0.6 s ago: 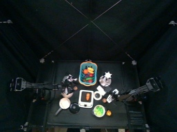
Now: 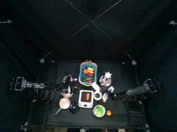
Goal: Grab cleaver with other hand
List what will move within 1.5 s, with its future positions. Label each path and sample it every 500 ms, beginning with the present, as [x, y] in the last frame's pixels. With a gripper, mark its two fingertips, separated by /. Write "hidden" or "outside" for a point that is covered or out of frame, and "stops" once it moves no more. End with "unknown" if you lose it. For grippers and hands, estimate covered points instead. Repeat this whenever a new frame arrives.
toy cleaver with white blade: [97, 88] [91, 89] [88, 89] [88, 89]
robot's left gripper: [79, 85]/[80, 90] [80, 85]/[81, 89] [82, 87]/[84, 92] [82, 87]/[83, 89]
robot's right gripper: [101, 92]/[103, 90] [95, 91]/[96, 89] [93, 90]/[94, 88] [93, 90]/[94, 88]

